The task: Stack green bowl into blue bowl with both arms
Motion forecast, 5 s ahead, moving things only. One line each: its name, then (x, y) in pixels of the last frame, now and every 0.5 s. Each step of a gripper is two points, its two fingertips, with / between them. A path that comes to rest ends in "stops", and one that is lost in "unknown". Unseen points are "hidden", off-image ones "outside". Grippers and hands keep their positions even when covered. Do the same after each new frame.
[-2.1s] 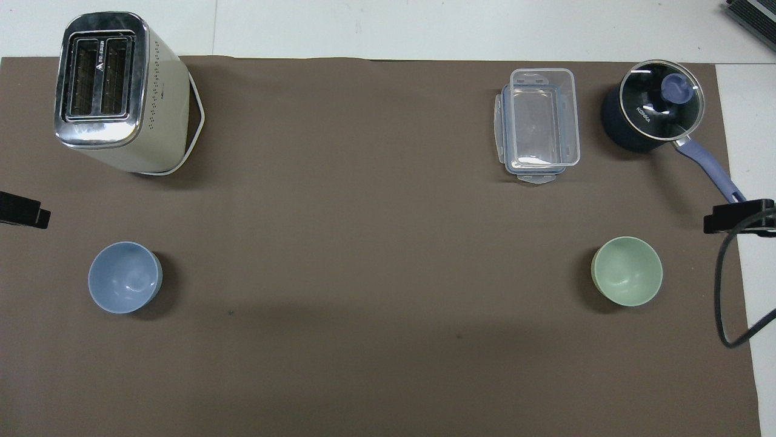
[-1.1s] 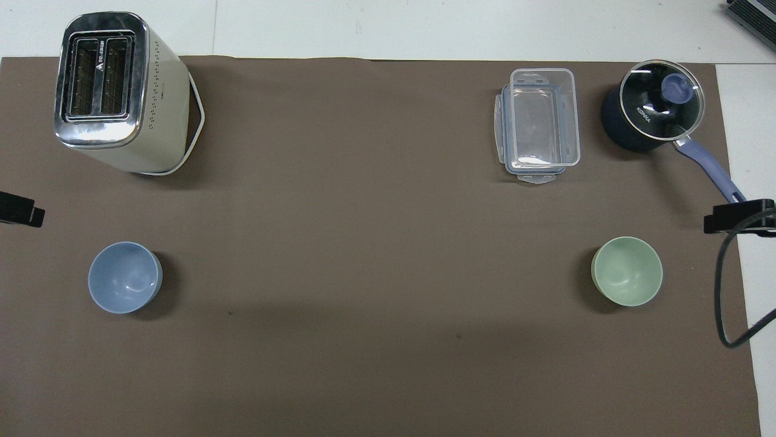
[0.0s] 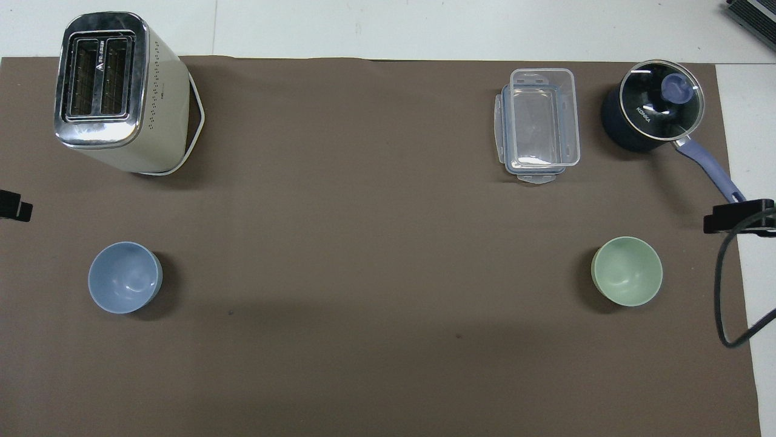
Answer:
blue bowl: (125, 277) (125, 277) (125, 277) (125, 277) (125, 277) (125, 277) (125, 277) (125, 277) (129, 273) (166, 260) (257, 255)
robot's left gripper: (20, 211)/outside (20, 221)/outside (21, 222)/outside (38, 233)/outside (66, 258)/(15, 253) (88, 270)/(45, 266) (98, 265)/(61, 263) (111, 266)/(79, 264) (102, 266)/(98, 266) (130, 252)/(128, 252) (232, 253)/(230, 253)
robot's right gripper: outside/(711, 224) outside/(711, 224) outside/(711, 224) outside/(711, 224) outside/(711, 224) outside/(709, 224) (772, 230)/(698, 225) (769, 231)/(696, 226) (765, 234)/(693, 230) stops

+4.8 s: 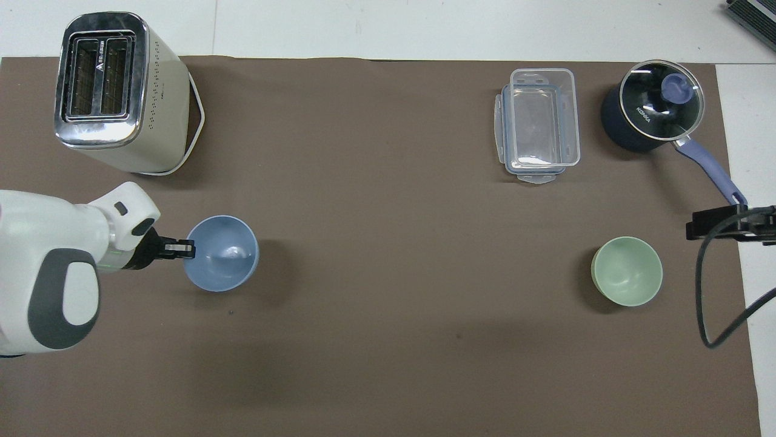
blue bowl: (221, 252) (334, 260) (384, 268) stops
green bowl: (627, 271) (627, 271) (627, 271) (627, 271) (627, 271) (627, 271) (627, 271) (627, 271) (627, 271) (629, 270) (618, 258)
robot's left gripper: (192, 250)/(191, 250) (306, 260)/(304, 261) (355, 269)/(354, 270) (358, 272)/(349, 273) (372, 259)/(328, 264) (299, 230)/(250, 230) (173, 214)/(114, 203) (76, 188)/(5, 175) (67, 184)/outside (64, 192)/outside (51, 200)/outside
robot's right gripper: (765, 236)/(693, 231) (764, 237)/(692, 232) (764, 237)/(692, 232) (763, 239)/(692, 234) (747, 222)/(683, 224) (710, 221)/(660, 229) (686, 250)/(643, 258) (677, 260)/(637, 269) (678, 262)/(640, 271) (661, 265)/(649, 268) (667, 245)/(665, 245)

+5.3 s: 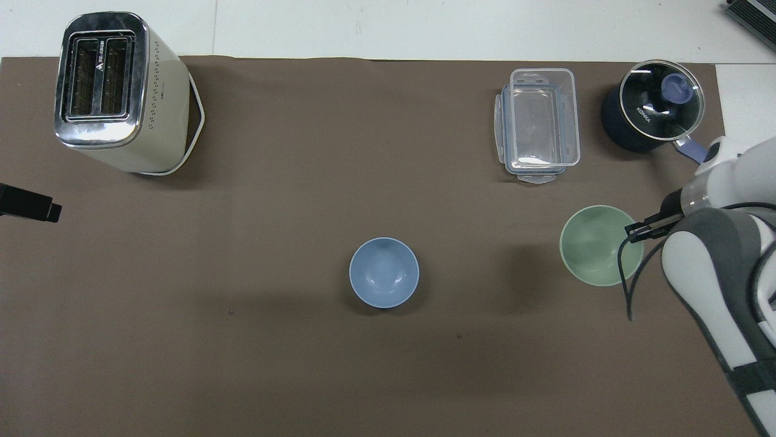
green bowl: (601, 245) (505, 245) (417, 260) (397, 270) (390, 278) (389, 279) (386, 278) stops
robot's right gripper: (636, 234)/(634, 235) (535, 239)/(533, 239) (445, 256)/(443, 256) (429, 268)/(427, 268) (426, 275)/(424, 275) (426, 275)/(424, 275) (420, 273)/(418, 273) (421, 274)/(417, 274) (438, 266)/(403, 268) (509, 230)/(459, 228) (621, 205)/(564, 195)

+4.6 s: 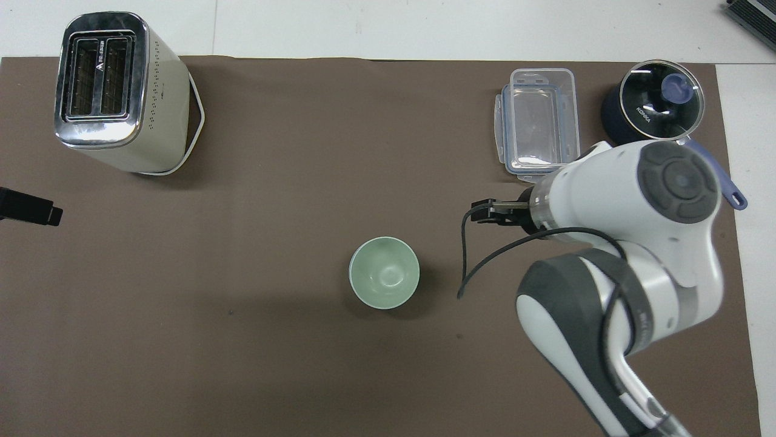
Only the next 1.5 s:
robot's right gripper: (533, 221)/(482, 216) (641, 204)/(582, 194) (747, 226)/(675, 213) (762, 233)/(689, 222)

